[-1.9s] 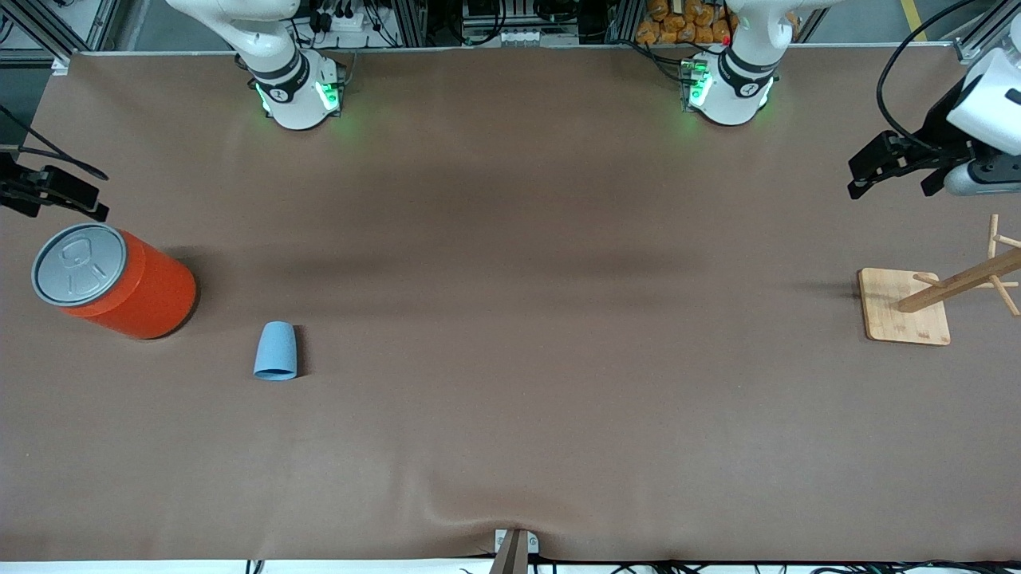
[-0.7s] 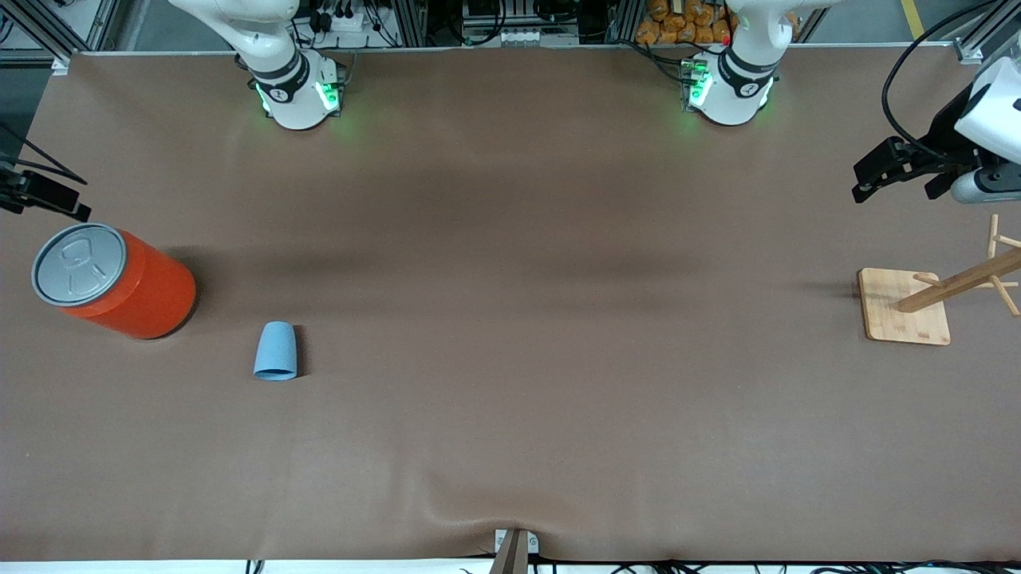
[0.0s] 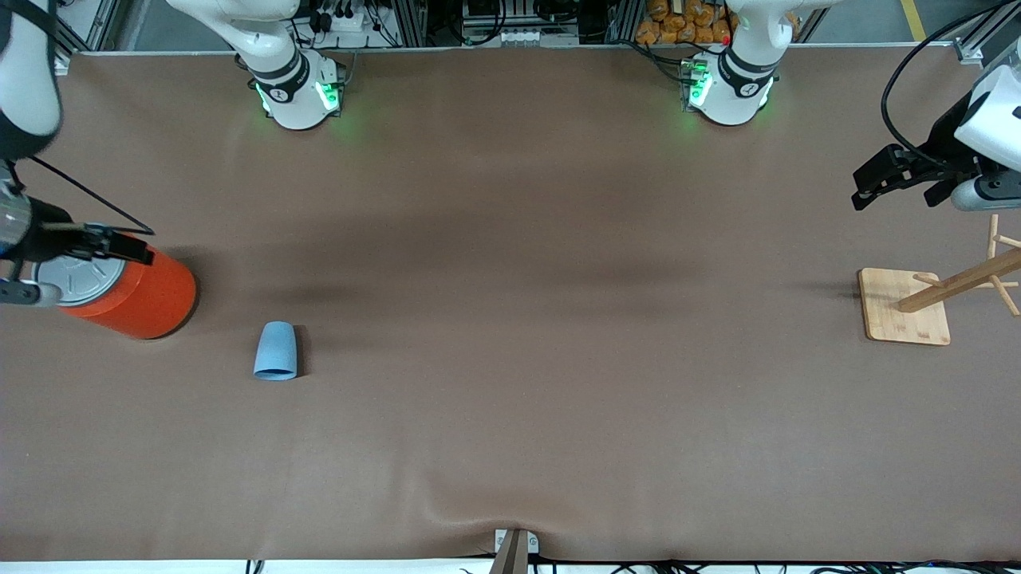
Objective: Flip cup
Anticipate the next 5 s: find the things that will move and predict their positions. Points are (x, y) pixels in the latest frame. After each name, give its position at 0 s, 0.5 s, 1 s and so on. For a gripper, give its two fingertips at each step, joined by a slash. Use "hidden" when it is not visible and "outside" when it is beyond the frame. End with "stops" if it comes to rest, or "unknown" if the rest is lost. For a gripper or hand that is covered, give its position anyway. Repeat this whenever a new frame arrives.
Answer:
light blue cup: (276, 351) (276, 351) (276, 351) (276, 351) (308, 344) (376, 330) (443, 317) (491, 273) (500, 283) (504, 290) (506, 293)
robot's left gripper: (858, 205)/(924, 201) (858, 204)/(925, 201) (877, 203)/(943, 197) (896, 197)/(963, 188) (906, 198)/(973, 188) (905, 198)/(972, 188) (891, 195)/(958, 187) (872, 201)/(938, 195) (788, 242)/(846, 244) (676, 302)/(719, 305) (581, 311)/(616, 312)
robot's right gripper: (92, 254)/(148, 258) (164, 304)/(213, 302) (222, 336)/(266, 329) (255, 353)/(295, 345) (260, 362)/(291, 349) (299, 380)/(320, 348) (430, 335)/(435, 298) (499, 287)/(497, 253) (500, 295)/(499, 263) (509, 307)/(509, 267) (471, 287)/(492, 245)

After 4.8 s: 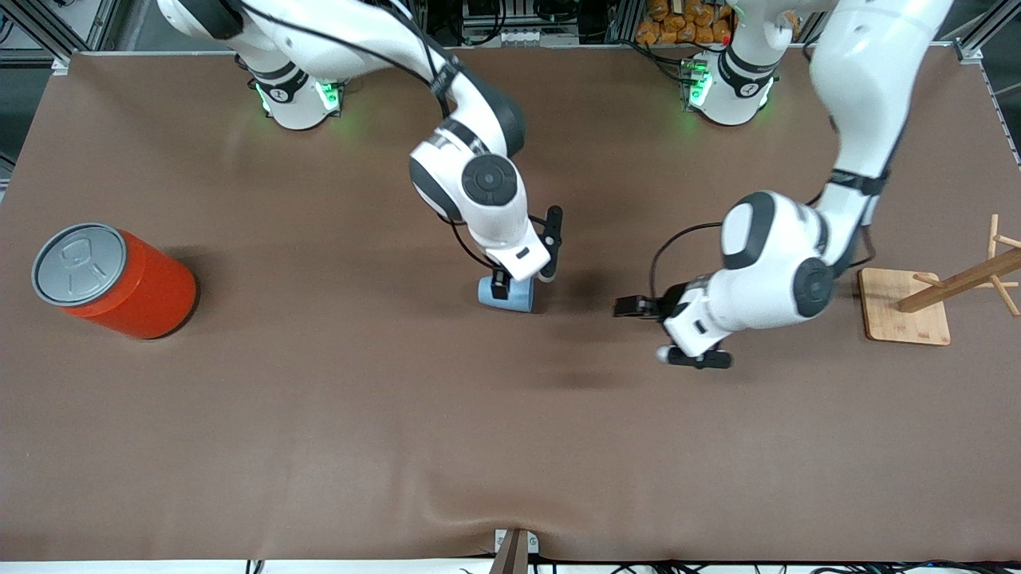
light blue cup: (506, 293) (506, 292) (506, 290) (506, 289) (512, 301) (584, 331) hidden hidden hidden (755, 338) (755, 338)
robot's left gripper: (612, 312)/(652, 317) (552, 308)/(581, 305) (524, 298)/(545, 296) (507, 292)/(521, 291) (502, 298)/(504, 298) (559, 342)/(561, 342) (726, 347)/(729, 346) (736, 351)/(739, 350) (726, 352)/(745, 346) (770, 312)/(826, 289) (820, 266)/(884, 249)
robot's right gripper: (502, 288)/(509, 245) (383, 302)/(420, 263) (235, 310)/(290, 282) (89, 244)/(153, 233) (63, 199)/(126, 197) (66, 194)/(127, 195) (60, 184)/(123, 186) (41, 190)/(106, 194) stops

